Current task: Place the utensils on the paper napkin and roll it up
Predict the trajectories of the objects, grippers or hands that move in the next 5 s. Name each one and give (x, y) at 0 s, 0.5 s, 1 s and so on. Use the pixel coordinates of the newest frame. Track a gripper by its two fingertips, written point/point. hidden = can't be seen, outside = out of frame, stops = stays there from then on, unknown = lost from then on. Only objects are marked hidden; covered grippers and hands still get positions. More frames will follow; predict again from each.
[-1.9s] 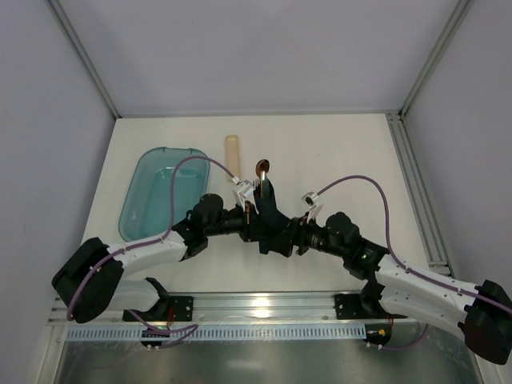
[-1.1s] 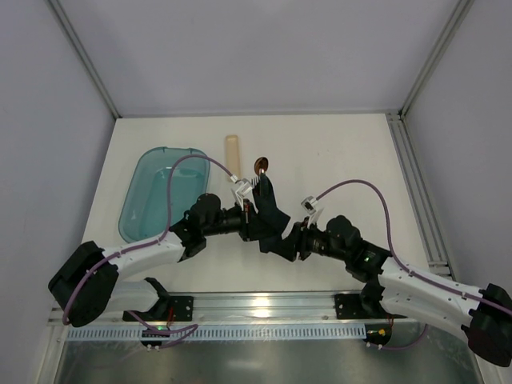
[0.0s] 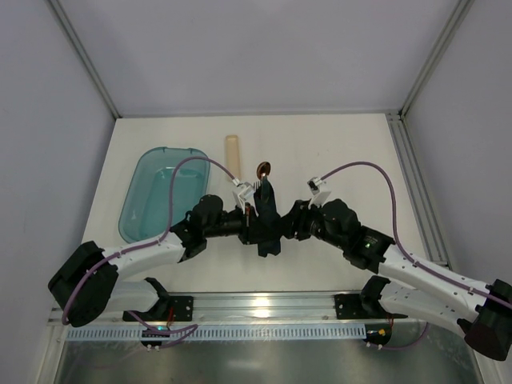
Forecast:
robot's left gripper: (274, 234)/(275, 235) (274, 234)/(275, 235) (274, 233)/(275, 234) (273, 233)/(274, 234) (274, 236)/(275, 237) (276, 237)/(277, 239) (277, 238)/(278, 239) (278, 238)/(279, 239) (279, 230)/(281, 237) (280, 227)/(282, 235) (282, 236)/(284, 243)
robot's right gripper: (273, 223)/(281, 222) (270, 221)/(278, 219) (271, 223)/(279, 221) (271, 227)/(278, 225) (269, 227)/(275, 224) (268, 226)/(273, 223) (267, 224)/(272, 222) (269, 222)/(269, 222) (269, 220)/(269, 220) stops

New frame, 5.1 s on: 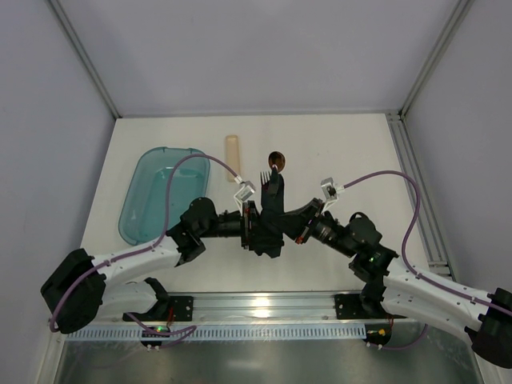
black napkin roll with utensils: (272, 213) (272, 212) (273, 211) (270, 210) (265, 200) (261, 196) (259, 199) (259, 201) (260, 202) stops
robot's left gripper: (283, 237)/(284, 242) (282, 235)/(284, 241) (282, 234)/(283, 238) (282, 235)/(282, 237) (272, 225)/(273, 226) (271, 218)/(272, 219) (268, 223)/(269, 224) (269, 224)/(270, 225) (271, 227)/(271, 228) stops
robot's right gripper: (269, 217)/(269, 217) (270, 216)/(270, 216) (271, 216)/(271, 216) (271, 216)/(271, 215) (294, 213)/(296, 209) (272, 211)/(276, 208) (263, 212)/(268, 210) (261, 211)/(269, 207) (259, 210)/(266, 205) stops

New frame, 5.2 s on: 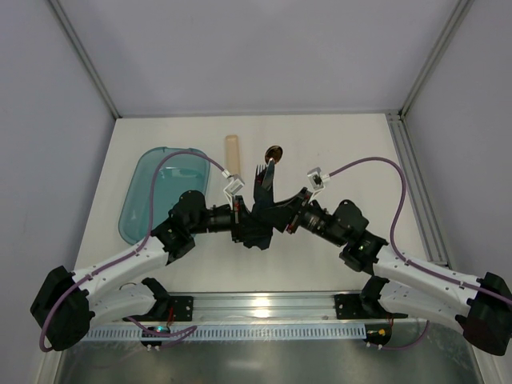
black napkin roll with utensils: (262, 205) (262, 205) (262, 206) (261, 207) (261, 207) (260, 210) (260, 210) (260, 208) (259, 209) (231, 187) (201, 163)
robot's left gripper: (271, 230)/(272, 232) (272, 231)/(272, 232) (271, 225)/(274, 233) (273, 219)/(276, 228) (275, 219)/(277, 226) (274, 222)/(275, 228) (273, 223)/(274, 230) (271, 226)/(274, 232) (272, 228)/(273, 229) (272, 227)/(272, 228) (252, 198)/(253, 198)
robot's right gripper: (258, 211)/(262, 207) (262, 209)/(262, 209) (261, 209)/(261, 209) (261, 209)/(261, 209) (261, 209)/(261, 209) (260, 211)/(260, 211) (260, 213)/(260, 213) (260, 211)/(260, 211) (260, 211)/(260, 211) (261, 211)/(263, 209) (282, 209)/(287, 204)

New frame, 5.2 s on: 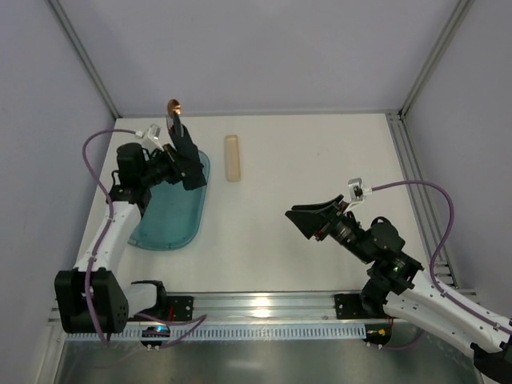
black napkin roll with utensils: (186, 152) (167, 170) (168, 187) (170, 193) (170, 194) (171, 196) stops
robot's left gripper: (202, 167)/(203, 166) (180, 185)/(181, 183) (182, 197)/(183, 196) (182, 203)/(183, 201) (181, 205)/(183, 203) (178, 207)/(182, 202) (171, 212)/(178, 205) (165, 204)/(173, 197) (174, 202)/(178, 198) (178, 212)/(182, 209) (177, 213)/(183, 208)
robot's right gripper: (287, 211)/(292, 206) (292, 213)/(298, 208) (292, 213)/(299, 208) (294, 212)/(300, 207) (297, 212)/(303, 207) (299, 213)/(305, 208) (300, 214)/(306, 208) (299, 214)/(305, 208) (297, 214)/(303, 209) (294, 214)/(300, 209) (292, 214)/(299, 209)

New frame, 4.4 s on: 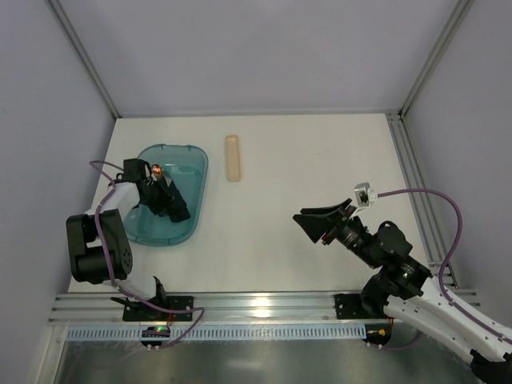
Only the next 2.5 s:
robot's left gripper: (177, 211)/(181, 208) (177, 214)/(183, 209) (173, 197)/(181, 191) (217, 188)/(239, 186) (231, 204)/(251, 211) (233, 201)/(253, 209)
robot's right gripper: (294, 214)/(300, 209) (292, 214)/(299, 209) (290, 215)/(297, 210) (291, 208)/(312, 201) (319, 205)/(344, 204) (323, 207)/(348, 205)

